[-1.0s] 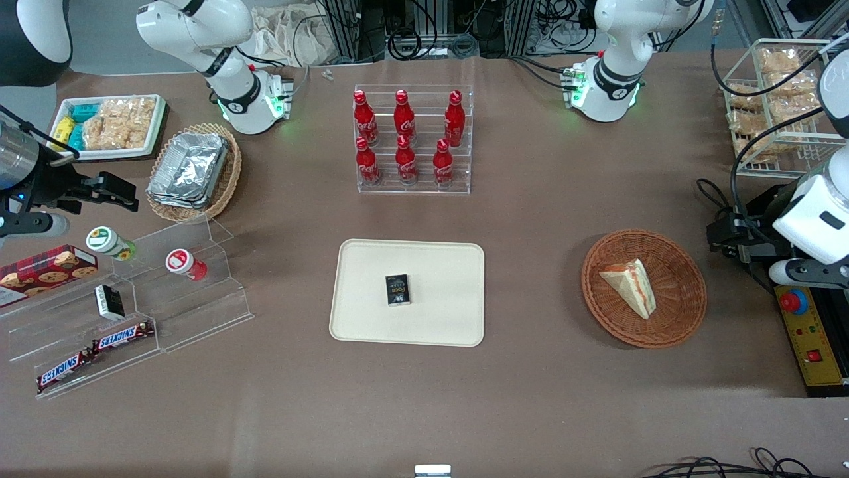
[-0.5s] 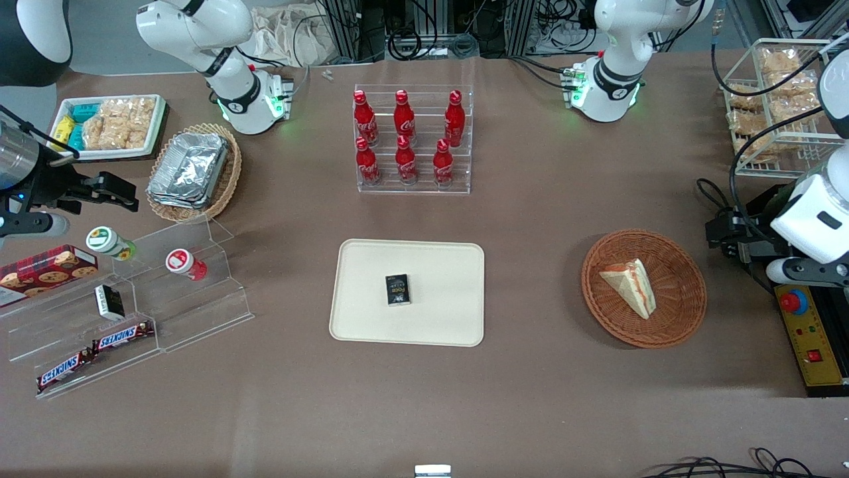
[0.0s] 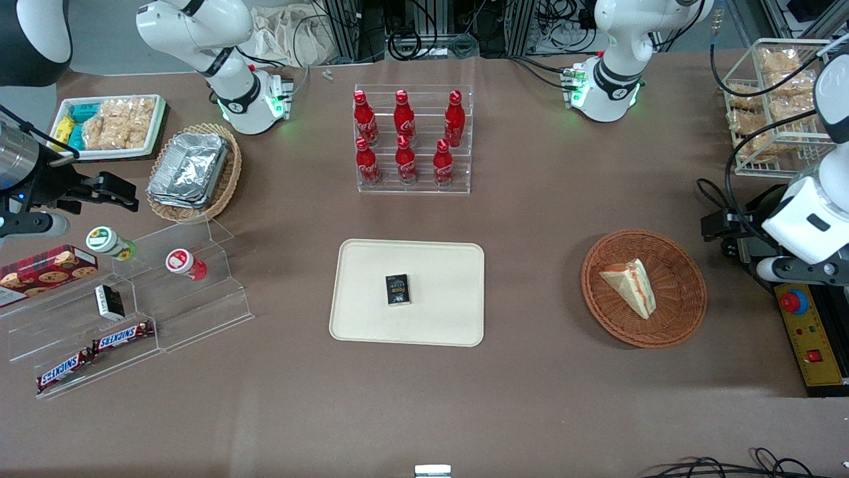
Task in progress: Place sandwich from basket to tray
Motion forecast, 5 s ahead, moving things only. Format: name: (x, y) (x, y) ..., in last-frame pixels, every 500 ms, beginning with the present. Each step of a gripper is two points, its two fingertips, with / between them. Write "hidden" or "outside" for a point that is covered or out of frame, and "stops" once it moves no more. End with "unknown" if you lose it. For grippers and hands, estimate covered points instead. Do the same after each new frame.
triangular wrapped sandwich: (631, 285) (631, 285) (631, 285) (631, 285) (631, 285) (639, 278) (652, 266) (665, 254) (600, 266) (535, 278) (471, 291)
gripper: (705, 245)/(762, 248) (670, 254)/(720, 256) (638, 279)/(680, 272) (627, 295)/(660, 279) (621, 296)/(649, 278) (629, 292)/(642, 283) (661, 278)/(670, 272) (669, 254)/(676, 251) (565, 249)/(573, 249) (493, 277)/(500, 278) (469, 285)/(475, 286)

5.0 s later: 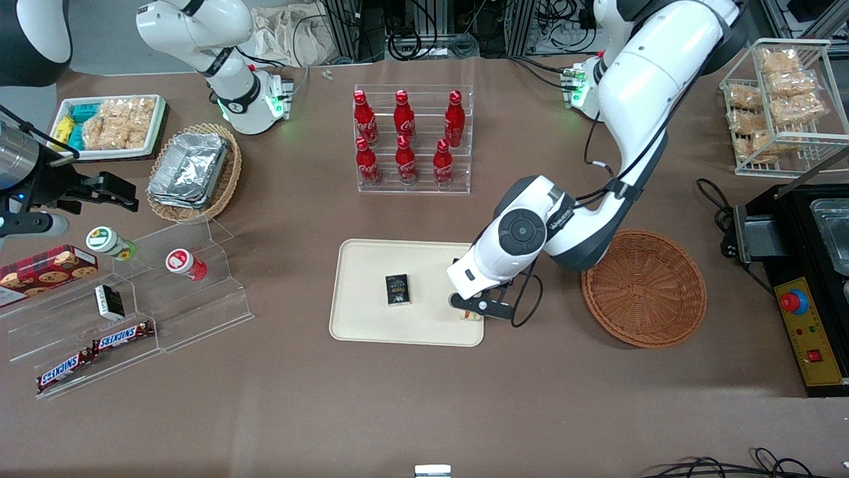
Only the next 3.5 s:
gripper: (469, 285)/(475, 286) (465, 286)/(471, 287) (456, 283)/(472, 286) (480, 284)/(521, 288) (578, 261)/(626, 266) (654, 238)/(709, 237) (699, 238)/(753, 232) (713, 230)/(769, 226)

